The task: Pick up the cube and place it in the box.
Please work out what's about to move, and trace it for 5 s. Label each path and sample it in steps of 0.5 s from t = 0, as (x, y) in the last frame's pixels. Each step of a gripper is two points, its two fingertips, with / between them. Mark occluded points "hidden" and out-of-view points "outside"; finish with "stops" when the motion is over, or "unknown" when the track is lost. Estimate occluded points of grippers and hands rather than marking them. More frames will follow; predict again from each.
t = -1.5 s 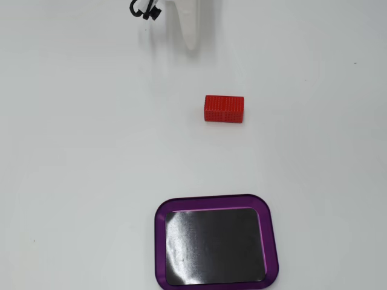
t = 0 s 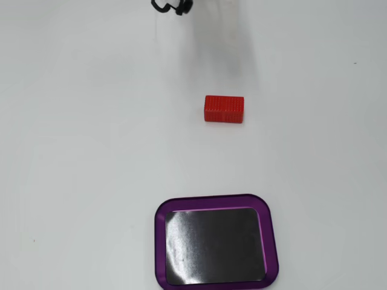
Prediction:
red rectangular block: (224, 109) (224, 109) (224, 109) (224, 109) (227, 101) (232, 89) (238, 76) (224, 127) (223, 172) (223, 184) (230, 209)
white robot gripper: (230, 31)/(226, 36) (219, 84)/(218, 72) (212, 126)/(213, 101) (220, 126)/(220, 100) (230, 117)/(226, 93) (240, 101)/(233, 82) (250, 86)/(239, 70) (240, 136)/(223, 121) (240, 181)/(222, 167) (240, 194)/(223, 180) (241, 198)/(224, 186)

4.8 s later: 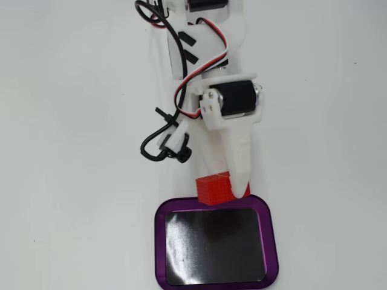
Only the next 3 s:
red rectangular block: (223, 187) (241, 243) (245, 254) stops
white robot gripper: (239, 197)/(223, 183) (243, 199)/(224, 190) (232, 140)/(218, 133) (215, 66)/(210, 61) (186, 42)/(185, 40) (183, 47)/(185, 44) (185, 47)/(188, 45)

